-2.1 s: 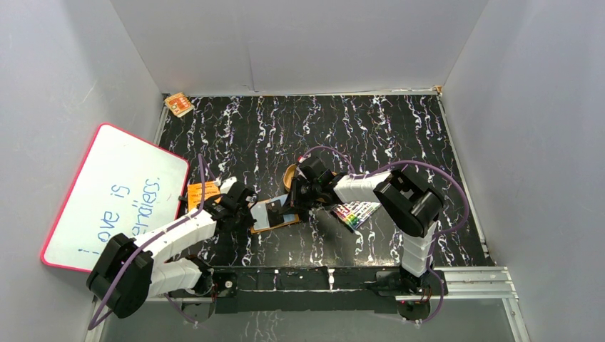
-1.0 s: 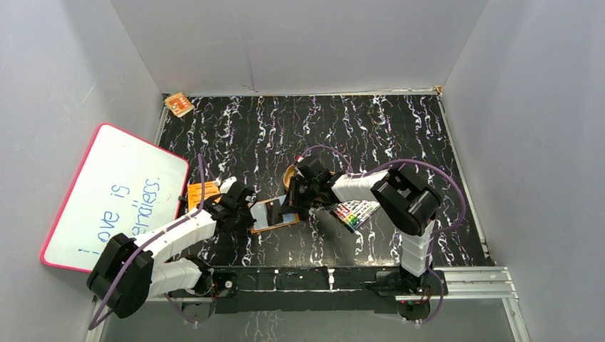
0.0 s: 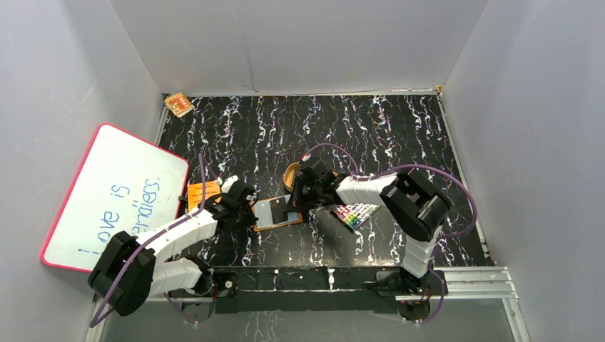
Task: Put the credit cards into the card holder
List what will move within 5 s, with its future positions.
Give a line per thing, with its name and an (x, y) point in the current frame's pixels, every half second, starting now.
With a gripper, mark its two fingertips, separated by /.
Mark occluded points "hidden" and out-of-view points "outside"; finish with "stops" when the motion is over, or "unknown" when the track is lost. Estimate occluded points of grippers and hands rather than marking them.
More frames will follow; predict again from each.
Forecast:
robot's left gripper: (255, 222)/(255, 222) (255, 222)/(255, 222) (255, 222)/(255, 222) (256, 222)/(256, 222) (257, 221)/(257, 221) (250, 226)/(256, 224) (248, 217)/(267, 209) (254, 211)/(275, 204) (262, 211)/(282, 206) (268, 213)/(286, 211) (273, 209)/(286, 210)
robot's right gripper: (287, 209)/(287, 209) (283, 211)/(283, 211) (278, 213)/(278, 213) (273, 214)/(273, 214) (269, 215)/(275, 217) (278, 221)/(291, 222) (297, 217)/(307, 218) (295, 218)/(304, 219) (297, 227)/(306, 227) (309, 219)/(317, 219) (310, 220)/(319, 219)

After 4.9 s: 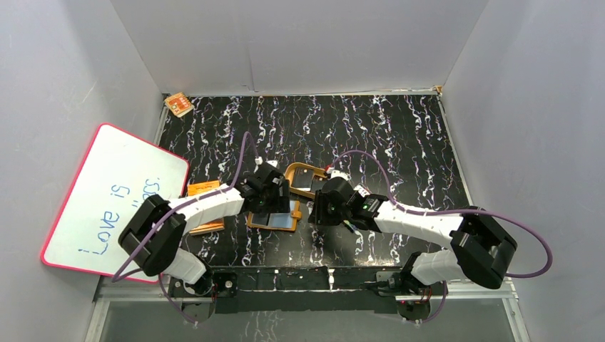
robot's left gripper: (271, 209)/(289, 209) (274, 210)/(282, 210) (276, 210)/(277, 210) (276, 210)/(277, 210) (276, 210)/(276, 210) (274, 211)/(276, 211) (266, 213)/(281, 211) (265, 215)/(282, 213) (266, 215)/(281, 213) (270, 217)/(272, 217) (270, 216)/(271, 216)
robot's right gripper: (309, 219)/(318, 219) (311, 220)/(320, 220) (300, 222)/(306, 222) (288, 217)/(289, 217) (286, 216)/(288, 217) (284, 218)/(286, 219) (284, 219)/(286, 219) (282, 220)/(285, 220) (281, 220)/(284, 220) (279, 218)/(283, 219) (282, 215)/(288, 216)

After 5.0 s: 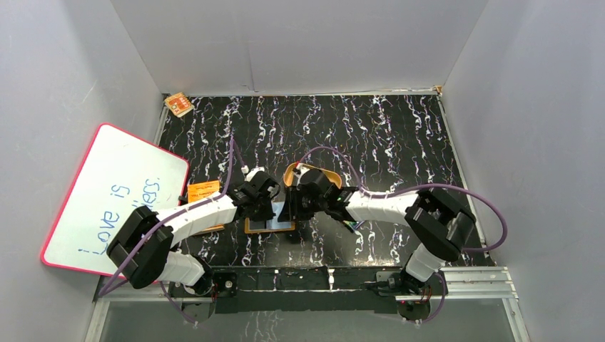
robot's left gripper: (270, 216)/(271, 216) (271, 218)/(275, 217) (268, 218)/(274, 216) (264, 217)/(268, 216) (262, 218)/(265, 218) (254, 216)/(271, 212) (248, 212)/(266, 208) (241, 211)/(258, 205) (241, 206)/(260, 199) (240, 213)/(259, 206) (240, 216)/(259, 209)
robot's right gripper: (278, 219)/(286, 219) (275, 223)/(284, 222) (276, 222)/(285, 221) (278, 217)/(287, 217) (276, 215)/(280, 215) (273, 218)/(276, 218) (267, 214)/(270, 214) (264, 216)/(267, 217) (296, 168)/(306, 170) (307, 174)/(320, 179) (307, 177)/(316, 182)

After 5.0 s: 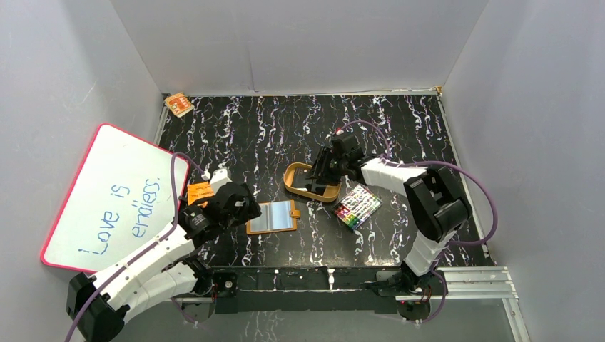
black credit card: (319, 184) (318, 184) (317, 183) (313, 182) (313, 181) (306, 191) (288, 216) (281, 218) (276, 217) stops
robot's left gripper: (240, 214)/(259, 207) (240, 218)/(258, 211) (240, 218)/(258, 211) (240, 218)/(258, 211) (240, 218)/(258, 211) (238, 215)/(256, 208) (235, 227)/(253, 218) (234, 230)/(251, 222) (233, 229)/(248, 220) (232, 231)/(247, 223) (233, 234)/(247, 226)
robot's right gripper: (307, 176)/(318, 181) (309, 179)/(315, 182) (311, 182)/(313, 183) (315, 182)/(316, 183) (317, 178)/(317, 178) (314, 183)/(315, 183) (291, 223)/(291, 223) (284, 221)/(284, 221) (280, 216)/(280, 216) stops

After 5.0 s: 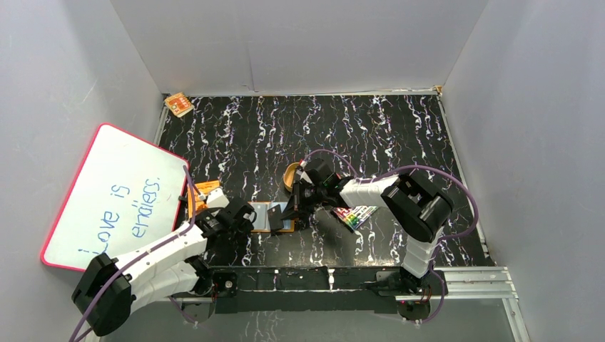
black credit card: (275, 217) (274, 218) (272, 216) (271, 215) (270, 214) (270, 214) (270, 213) (268, 213) (266, 215) stops
robot's left gripper: (232, 234)/(247, 226) (234, 233)/(249, 225) (234, 233)/(249, 225) (232, 230)/(246, 222) (228, 228)/(238, 221) (237, 224)/(241, 221) (241, 222)/(243, 220) (242, 222)/(244, 220) (244, 221)/(246, 220) stops
robot's right gripper: (282, 217)/(282, 217) (281, 217)/(281, 217) (278, 215)/(278, 215) (277, 214)/(277, 214) (277, 214)/(277, 214) (277, 213)/(277, 213) (276, 212)/(276, 212) (273, 214)/(273, 214) (269, 215)/(269, 215) (265, 215)/(272, 218) (264, 217)/(271, 219)

